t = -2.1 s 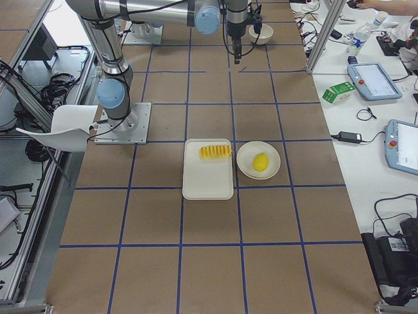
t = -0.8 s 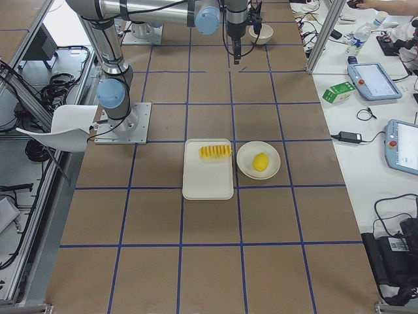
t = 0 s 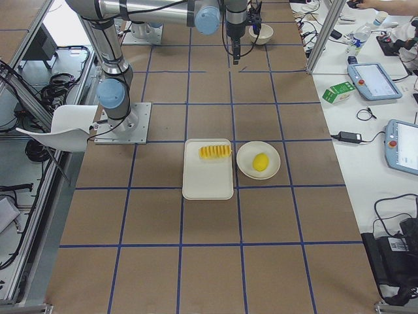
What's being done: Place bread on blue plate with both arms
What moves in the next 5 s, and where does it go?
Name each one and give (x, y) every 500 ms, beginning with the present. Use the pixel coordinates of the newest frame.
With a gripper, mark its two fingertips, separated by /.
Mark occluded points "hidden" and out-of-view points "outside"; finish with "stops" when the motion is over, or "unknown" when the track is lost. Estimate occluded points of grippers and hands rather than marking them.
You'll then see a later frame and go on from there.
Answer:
ridged yellow bread: (215, 152) (215, 152) (215, 152) (215, 152) (215, 152) (215, 152) (215, 152) (215, 152) (214, 152) (219, 132) (224, 110)
robot's left gripper: outside outside outside outside (234, 28)/(234, 28) (234, 51)/(234, 51) (231, 52)/(233, 55) (229, 33)/(234, 41) (220, 6)/(224, 16) outside/(221, 6) outside/(225, 5)
robot's right gripper: (234, 51)/(236, 64) (234, 51)/(236, 64) (236, 55)/(237, 68) (239, 65)/(238, 79) (233, 92)/(229, 107) (224, 122)/(222, 138) (222, 136)/(223, 151) (218, 146)/(220, 158) (217, 151)/(218, 155) (222, 138)/(223, 141) (229, 114)/(229, 116)

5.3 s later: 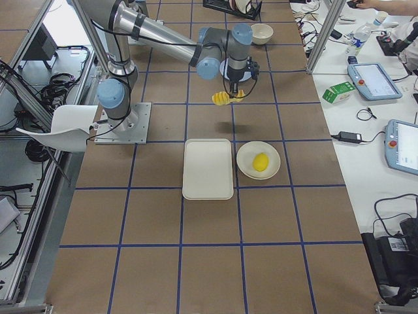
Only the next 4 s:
ridged yellow bread: (227, 97) (225, 79) (231, 69) (239, 65) (240, 69) (241, 72) stops
robot's right gripper: (231, 95)/(232, 97) (229, 75)/(229, 77) (233, 63)/(233, 64) (242, 66)/(242, 67) (243, 64)/(244, 70) (245, 53)/(246, 65) (247, 59)/(249, 70) (237, 46)/(240, 58) (232, 42)/(235, 54)

